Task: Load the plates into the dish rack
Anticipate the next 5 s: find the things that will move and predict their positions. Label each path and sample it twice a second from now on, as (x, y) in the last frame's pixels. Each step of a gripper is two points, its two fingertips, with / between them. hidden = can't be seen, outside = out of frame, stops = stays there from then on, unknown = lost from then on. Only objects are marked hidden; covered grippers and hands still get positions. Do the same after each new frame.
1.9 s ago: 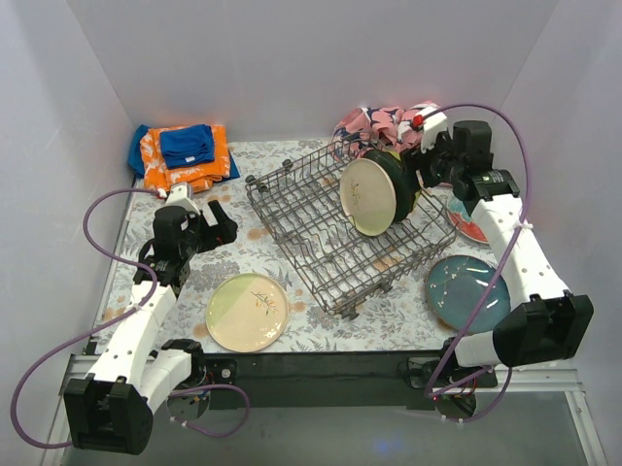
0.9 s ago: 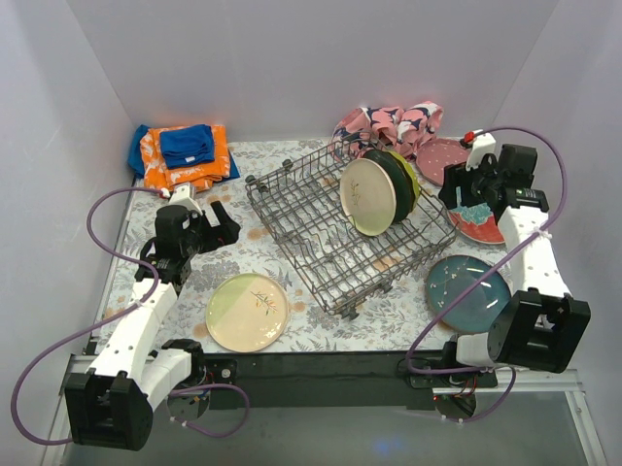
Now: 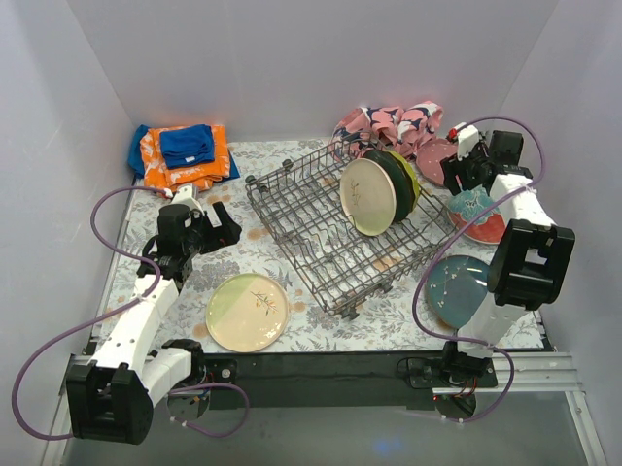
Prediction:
cream and green plate with sprig: (247, 313) (247, 313) (247, 313) (247, 313) (247, 313) (247, 313) (247, 313) (247, 313) (247, 313) (245, 310) (229, 291)
robot's left gripper: (211, 236)/(241, 227) (211, 237)/(241, 228) (212, 238)/(242, 229) (220, 238)/(248, 230) (226, 240)/(253, 233) (242, 243)/(262, 230) (231, 268)/(249, 246) (231, 286)/(245, 264) (233, 283)/(241, 266) (232, 281)/(238, 271) (227, 271)/(232, 263)
robot's right gripper: (445, 183)/(465, 171) (445, 183)/(459, 168) (441, 180)/(452, 166) (435, 185)/(445, 173) (433, 185)/(441, 176) (443, 181)/(460, 171) (444, 172)/(469, 163) (433, 153)/(461, 143) (390, 163)/(417, 148) (373, 181)/(397, 163) (356, 195)/(376, 174)

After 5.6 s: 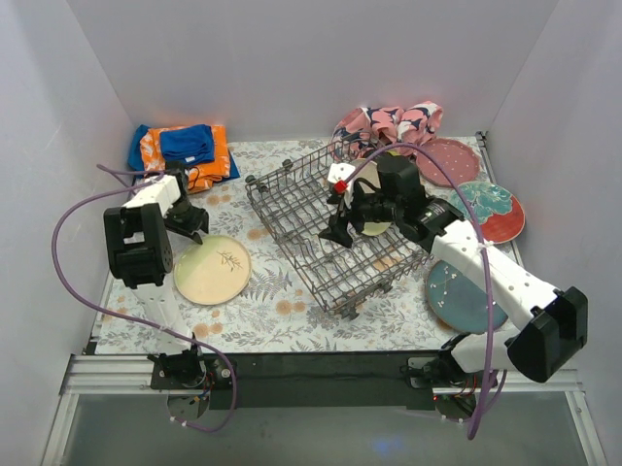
cream and green plate with sprig: (212, 270) (211, 266) (211, 263) (210, 264) (205, 265) (199, 266) (193, 268) (187, 268) (181, 269) (180, 267) (182, 261)
robot's left gripper: (200, 243)/(205, 234) (200, 242)/(212, 226) (236, 256)/(254, 245) (235, 279)/(253, 272) (234, 279)/(247, 276) (235, 278)/(241, 277) (227, 270)/(231, 270) (218, 264)/(223, 263) (212, 260)/(214, 260) (212, 246)/(214, 245) (213, 235)/(215, 234)
robot's right gripper: (318, 234)/(326, 203) (304, 248)/(305, 214) (308, 249)/(308, 215) (315, 249)/(314, 214) (316, 252)/(316, 218) (315, 253)/(314, 219) (315, 254)/(314, 220) (307, 258)/(304, 227) (291, 262)/(285, 232) (275, 269)/(273, 243) (233, 262)/(244, 242)

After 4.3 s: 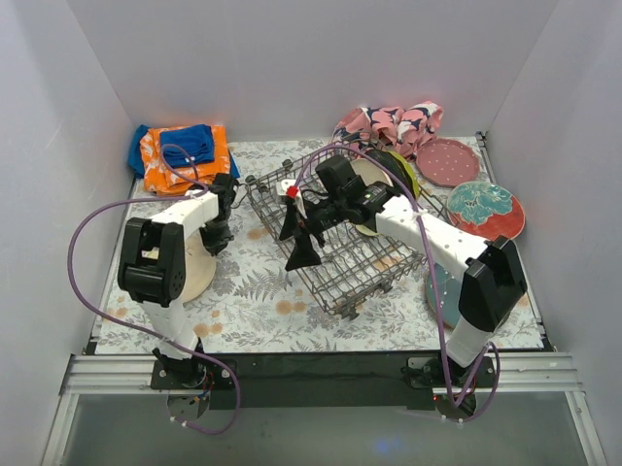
cream and green plate with sprig: (180, 269) (182, 263) (182, 258) (181, 256) (181, 256) (183, 255) (185, 257) (188, 260) (197, 248) (235, 209) (307, 178)
robot's left gripper: (212, 254)/(214, 254) (213, 235)/(215, 234) (210, 232)/(212, 232) (209, 231)/(211, 230) (206, 228)/(208, 227) (209, 228)/(211, 227) (205, 223)/(208, 221) (171, 206)/(194, 189) (162, 195)/(186, 176) (158, 187)/(183, 167) (196, 202)/(218, 188)
robot's right gripper: (284, 268)/(279, 241) (246, 268)/(252, 245) (223, 258)/(240, 244) (213, 256)/(231, 250) (206, 250)/(221, 247) (201, 249)/(214, 247) (203, 245)/(206, 245) (202, 250)/(205, 249) (203, 236)/(205, 235) (244, 188)/(246, 188) (330, 155)/(333, 155)

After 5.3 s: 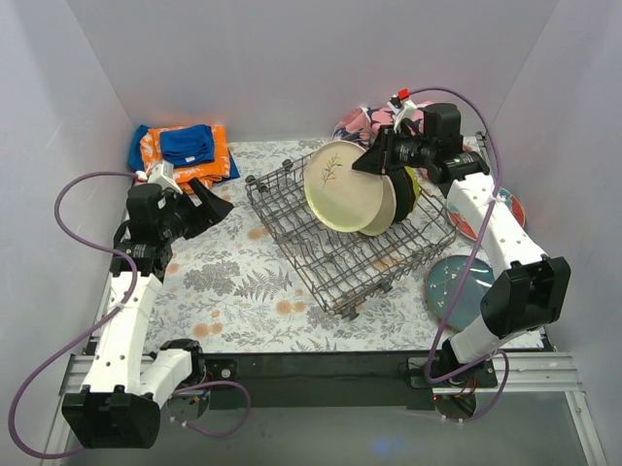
cream and green plate with sprig: (343, 186) (361, 189) (363, 196) (360, 200) stops
robot's left gripper: (211, 217)/(232, 204) (217, 232)/(237, 222) (217, 240)/(238, 231) (216, 239)/(237, 230) (218, 239)/(239, 230) (218, 233)/(239, 225) (235, 233)/(252, 223) (268, 248)/(290, 235) (270, 252)/(291, 243) (270, 243)/(278, 241) (270, 235)/(273, 234)
robot's right gripper: (353, 164)/(355, 164) (367, 169)/(371, 168) (366, 179)/(370, 178) (361, 182)/(365, 181) (357, 185)/(363, 182) (357, 175)/(373, 164) (401, 176)/(423, 160) (425, 201)/(456, 183) (425, 208)/(455, 192) (426, 209)/(456, 197) (427, 216)/(455, 205)

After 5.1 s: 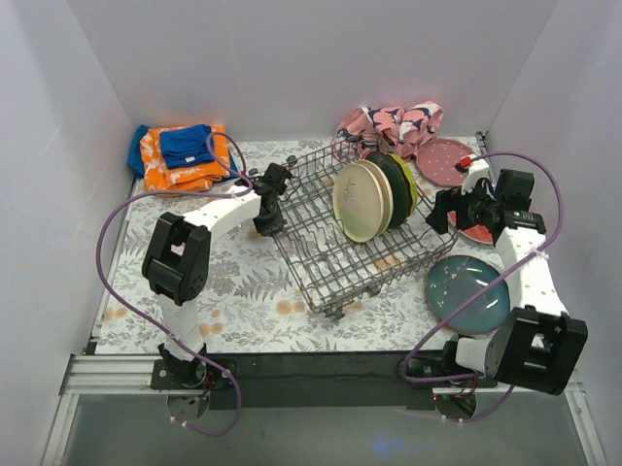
cream and green plate with sprig: (358, 203) (354, 204) (344, 201) (330, 193) (320, 185) (318, 181) stops
wire dish rack: (351, 226) (348, 226) (339, 222) (326, 214) (317, 205) stops
cream and green plate with sprig: (367, 198) (365, 200) (355, 197) (340, 190) (330, 181) (327, 177) stops
black plate: (381, 190) (378, 192) (368, 188) (353, 181) (342, 171) (339, 167) stops
dark green plate: (389, 187) (385, 190) (375, 186) (360, 178) (349, 169) stops
lime green plate: (397, 184) (393, 187) (383, 183) (367, 175) (356, 166) stops
robot's left gripper: (269, 234)/(272, 233) (266, 233)/(268, 232) (257, 233)/(260, 232) (244, 230)/(247, 229) (237, 223)/(240, 221) (235, 218)/(249, 210) (239, 203)/(260, 193) (312, 233)/(330, 233) (373, 268)/(391, 269) (403, 284)/(421, 285) (414, 288)/(429, 288)
robot's right gripper: (427, 218)/(454, 208) (430, 222)/(443, 217) (426, 217)/(426, 217) (409, 202)/(409, 202) (396, 184)/(396, 184) (398, 182)/(412, 174) (416, 196)/(437, 180) (448, 245)/(471, 231) (483, 275)/(506, 267) (488, 285)/(509, 279) (483, 287)/(501, 281)

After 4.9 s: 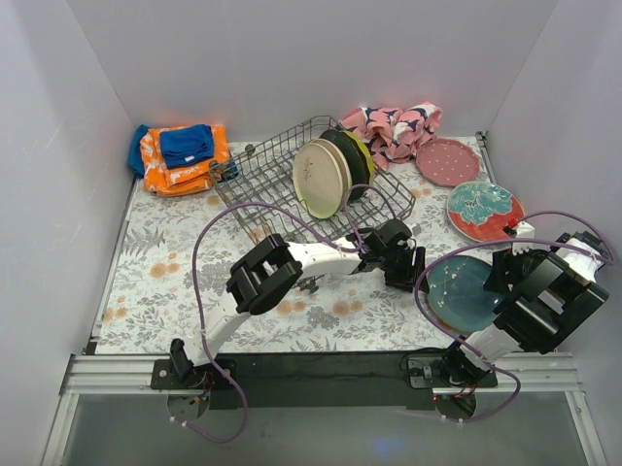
dark teal plate: (468, 294) (468, 294) (466, 295) (463, 297) (427, 297) (400, 278) (389, 251) (381, 241) (369, 227) (340, 206) (308, 191)
robot's left gripper: (412, 290)/(427, 290) (424, 287)/(434, 286) (432, 290)/(437, 289) (431, 289)/(433, 289) (396, 286)/(398, 286) (370, 268)/(372, 268) (355, 244)/(358, 244) (345, 234)/(347, 234) (330, 217)/(337, 217) (276, 181)/(304, 176) (220, 202)/(253, 194)
robot's right gripper: (484, 286)/(503, 280) (480, 288)/(495, 283) (473, 292)/(484, 289) (473, 286)/(487, 281) (449, 273)/(464, 259) (437, 257)/(450, 240) (416, 242)/(423, 227) (396, 232)/(397, 230) (386, 215)/(386, 215) (362, 192)/(362, 192) (316, 181)/(317, 181)

